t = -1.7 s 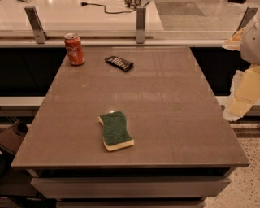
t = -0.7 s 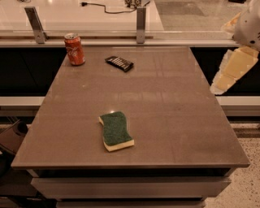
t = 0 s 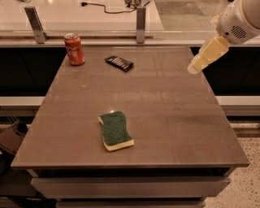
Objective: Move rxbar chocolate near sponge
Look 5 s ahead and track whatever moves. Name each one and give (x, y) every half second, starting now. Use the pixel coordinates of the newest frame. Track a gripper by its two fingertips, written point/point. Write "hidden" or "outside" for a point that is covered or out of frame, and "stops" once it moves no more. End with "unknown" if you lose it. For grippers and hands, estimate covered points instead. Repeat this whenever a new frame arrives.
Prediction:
robot gripper with yellow fingers: (191, 71)/(212, 21) (174, 73)/(196, 31) (163, 73)/(185, 35) (155, 72)/(177, 37) (147, 72)/(169, 39) (139, 74)/(161, 43) (130, 76)/(153, 48) (123, 77)/(147, 50) (119, 74)/(142, 49) (115, 73)/(138, 50) (113, 75)/(134, 53)

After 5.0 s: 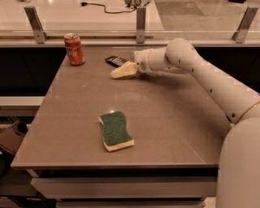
black chocolate rxbar: (119, 64) (119, 64) (118, 64) (117, 64) (117, 64) (121, 62) (127, 60) (134, 60) (143, 62) (150, 70) (157, 77)
robot gripper with yellow fingers: (113, 75)/(134, 53) (112, 72)/(129, 55) (113, 68)/(124, 56) (115, 65)/(121, 58) (115, 65)/(121, 58) (119, 63)/(125, 55) (125, 62)/(131, 54) (133, 62)/(140, 53) (141, 64)/(149, 55) (148, 72)/(157, 63) (156, 80)/(165, 71)

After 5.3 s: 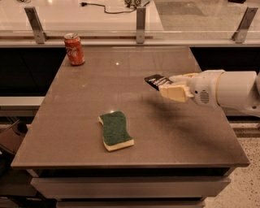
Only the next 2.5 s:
black chocolate rxbar: (162, 84) (163, 96) (158, 108) (153, 116) (151, 116) (150, 116)
robot gripper with yellow fingers: (160, 89)/(170, 78) (161, 100)/(170, 89) (156, 113)/(166, 100) (151, 120)/(161, 107) (149, 120)/(159, 107) (148, 121)/(158, 107)

